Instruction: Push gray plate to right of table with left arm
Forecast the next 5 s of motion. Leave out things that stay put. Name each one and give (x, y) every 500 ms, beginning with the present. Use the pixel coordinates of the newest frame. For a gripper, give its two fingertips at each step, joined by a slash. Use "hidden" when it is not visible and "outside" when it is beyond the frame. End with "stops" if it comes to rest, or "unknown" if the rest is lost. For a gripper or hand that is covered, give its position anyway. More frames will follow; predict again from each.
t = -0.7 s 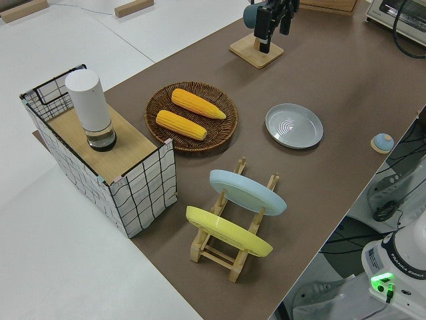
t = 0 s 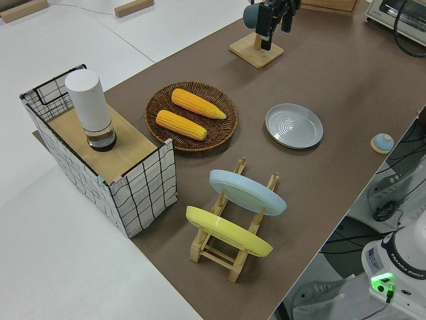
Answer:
gray plate: (294, 126) (294, 126) (294, 126) (294, 126) (294, 126) (294, 126) (293, 126) (293, 125) (301, 112) (308, 99) (322, 84)
black robot gripper: (266, 49)/(286, 31) (273, 58)/(292, 40) (276, 82)/(294, 64) (273, 128)/(289, 110) (277, 149)/(292, 130) (278, 148)/(289, 133) (280, 147)/(287, 137) (282, 145)/(285, 139) (291, 130)/(294, 125) (300, 116)/(303, 111) (316, 100)/(318, 96)

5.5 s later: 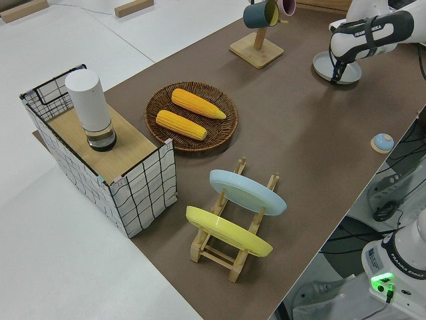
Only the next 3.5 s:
black robot gripper: (333, 84)/(335, 80) (334, 83)/(339, 75) (335, 82)/(342, 70) (329, 80)/(339, 65) (309, 76)/(322, 59) (291, 74)/(306, 56) (273, 75)/(292, 57) (255, 77)/(278, 59)

